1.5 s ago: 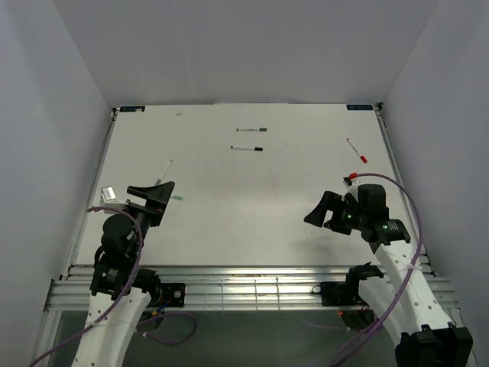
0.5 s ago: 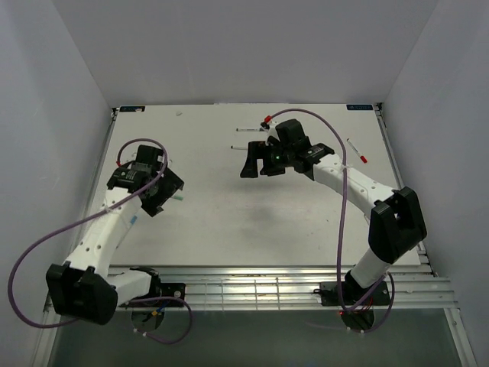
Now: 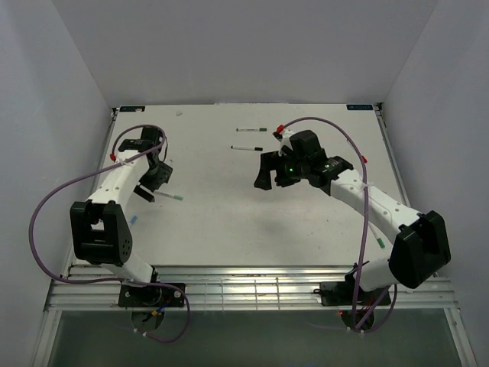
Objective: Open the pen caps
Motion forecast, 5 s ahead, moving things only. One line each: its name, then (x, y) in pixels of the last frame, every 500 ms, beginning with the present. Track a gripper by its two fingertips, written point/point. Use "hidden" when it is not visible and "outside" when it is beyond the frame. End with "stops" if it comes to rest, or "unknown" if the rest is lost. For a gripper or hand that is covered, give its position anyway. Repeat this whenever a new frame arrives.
white pen with light green tip: (167, 195) (167, 195) (167, 195) (165, 200) (178, 206) (218, 196) (231, 196) (231, 198) (232, 200) (234, 205) (228, 200)
light green pen cap: (178, 198) (178, 198) (178, 198) (177, 204) (188, 212) (223, 208) (235, 209) hidden hidden hidden hidden
robot's left gripper: (152, 200)/(164, 183) (151, 199)/(160, 184) (153, 202)/(162, 188) (154, 200)/(159, 193) (155, 211)/(156, 210) (215, 185)/(216, 184) (229, 189)/(230, 188) (229, 189)/(231, 188) (230, 190)/(231, 189) (230, 196)/(232, 196) (227, 197)/(228, 197)
robot's right gripper: (255, 184)/(273, 180) (261, 191)/(280, 185) (263, 191)/(282, 186) (264, 191)/(283, 186) (265, 193)/(284, 188) (247, 209)/(261, 206) (236, 211)/(242, 210) (236, 211)/(240, 210) (236, 213)/(236, 213) (240, 222)/(241, 222) (238, 224)/(239, 223)

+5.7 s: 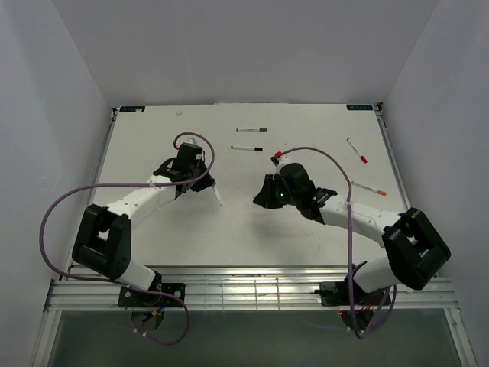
white pen with light green tip: (216, 191) (219, 200) stops
white pen with grey tip: hidden (164, 172) (164, 172) (164, 172) (164, 172) (164, 172) (164, 172) (167, 169) (190, 161) (230, 186) (232, 184)
grey pen cap: hidden hidden hidden hidden (158, 183) (158, 183) (159, 183) (167, 181) (192, 173) (234, 200) (238, 197)
robot's left gripper: (213, 183)/(214, 182) (221, 192)/(222, 192) (219, 195)/(222, 195) (206, 189)/(227, 186) (173, 160)/(196, 154) (150, 163)/(171, 159) (156, 171)/(171, 170) (163, 172)/(164, 172) (190, 155)/(191, 154) (230, 186)/(231, 185) (233, 183)/(234, 183)
robot's right gripper: (254, 201)/(256, 201) (270, 195)/(271, 195) (266, 193)/(273, 192) (262, 192)/(276, 190) (262, 189)/(278, 185) (265, 201)/(280, 196) (265, 204)/(280, 199) (267, 203)/(282, 198) (255, 207)/(270, 201) (236, 205)/(247, 203) (233, 201)/(240, 199)

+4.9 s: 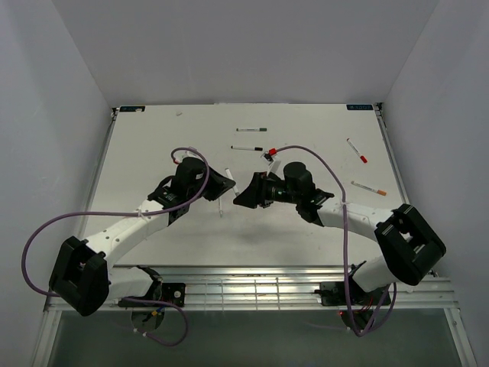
white pen with grey tip: (232, 183) (232, 184) (232, 183) (236, 184) (237, 193) (237, 188) (236, 188) (236, 189) (235, 188) (230, 180) (214, 194)
grey pen cap: (238, 196) (238, 197) (239, 195) (244, 196) (248, 204) (248, 199) (246, 200) hidden hidden hidden hidden
robot's left gripper: (233, 183)/(234, 183) (233, 185)/(233, 184) (231, 183)/(232, 182) (217, 172)/(218, 171) (211, 171)/(211, 171) (221, 187)/(235, 176) (235, 191)/(244, 183) (243, 186)/(244, 185) (241, 186)/(242, 185) (235, 174)/(236, 173) (215, 191)/(217, 190)
robot's right gripper: (233, 201)/(240, 199) (233, 200)/(237, 199) (235, 200)/(236, 199) (244, 211)/(245, 211) (245, 206)/(246, 206) (246, 206)/(247, 206) (242, 204)/(243, 204) (238, 207)/(243, 205) (240, 206)/(240, 206) (250, 211)/(251, 211) (272, 191)/(274, 191)

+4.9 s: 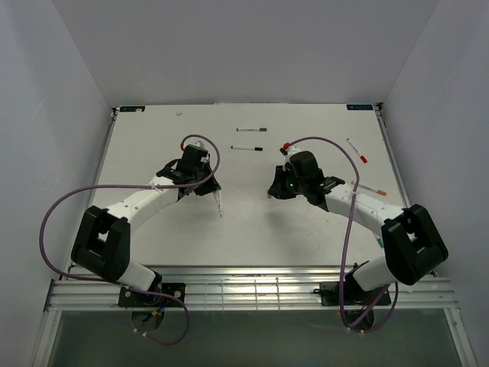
white pen with grey tip: (215, 193) (209, 200) stops
white pen with light blue tip: hidden hidden hidden hidden hidden hidden (125, 233) (125, 233) (125, 233) (125, 233) (133, 223)
light blue pen cap: hidden hidden hidden hidden hidden hidden (133, 220) (133, 220) (133, 220) (134, 221) (145, 221)
robot's left gripper: (217, 188)/(219, 188) (209, 198)/(211, 198) (206, 201)/(214, 200) (199, 199)/(214, 197) (157, 191)/(175, 174) (129, 218)/(132, 194) (126, 239)/(122, 217) (128, 239)/(122, 219) (127, 239)/(123, 221) (126, 237)/(124, 227) (127, 227)/(126, 226)
robot's right gripper: (270, 192)/(272, 191) (278, 192)/(279, 192) (272, 193)/(278, 193) (270, 192)/(279, 191) (272, 183)/(282, 182) (277, 189)/(287, 187) (280, 196)/(290, 194) (279, 199)/(289, 197) stops

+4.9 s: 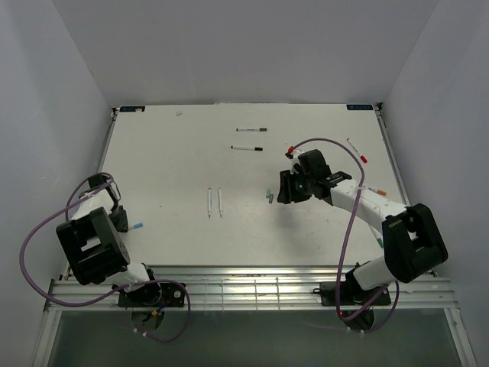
white pen with light blue tip: (126, 229) (173, 191) (226, 184) (234, 181) (236, 182) (236, 180) (234, 179) (233, 180) (232, 180) (232, 182) (222, 177)
light blue pen cap: (138, 226) (185, 195) (232, 199) (239, 197) (239, 198) (240, 196) (239, 195) (238, 196) (238, 196) (237, 198) (230, 191)
robot's left gripper: (126, 229)/(125, 227) (173, 190)/(173, 188) (226, 184)/(227, 184) (237, 185)/(238, 184) (237, 184)/(238, 183) (237, 182)/(238, 181) (236, 182)/(237, 181) (235, 183)/(236, 182) (233, 185)/(238, 182) (236, 184)/(238, 183) (226, 181)/(227, 179)
robot's right gripper: (278, 200)/(287, 198) (275, 200)/(286, 199) (247, 201)/(255, 200) (235, 196)/(240, 196) (233, 197)/(235, 197) (232, 200)/(234, 200) (233, 202)/(235, 202) (233, 201)/(234, 201) (233, 202)/(234, 202) (232, 203)/(232, 204) (229, 194)/(231, 194)

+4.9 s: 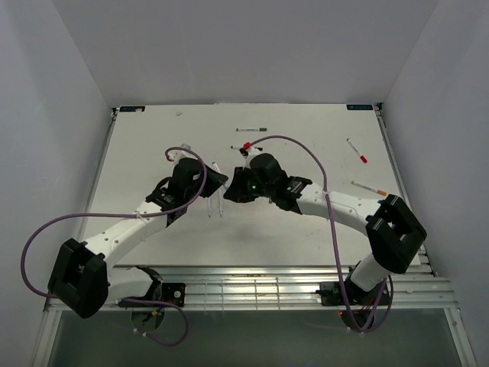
white pen with light blue tip: (220, 176) (231, 184) (225, 186) (208, 178) (199, 185) (198, 204) (202, 206) stops
light blue pen cap: (228, 190) (241, 197) (235, 199) (254, 208) (268, 198) hidden hidden (276, 201) stops
robot's left gripper: (226, 180)/(227, 179) (234, 187)/(236, 186) (229, 189)/(231, 187) (202, 173)/(203, 172) (202, 186)/(204, 185) (199, 205)/(201, 204) (204, 207)/(206, 207) (205, 207)/(208, 206) (200, 205)/(209, 203) (202, 161)/(216, 158) (236, 161)/(236, 161)
robot's right gripper: (227, 194)/(228, 194) (239, 203)/(241, 202) (234, 205)/(235, 204) (249, 230)/(250, 230) (269, 200)/(270, 200) (288, 200)/(289, 200) (285, 200)/(286, 201) (277, 200)/(282, 201) (275, 199)/(281, 200) (277, 194)/(285, 194) (275, 153)/(276, 153)

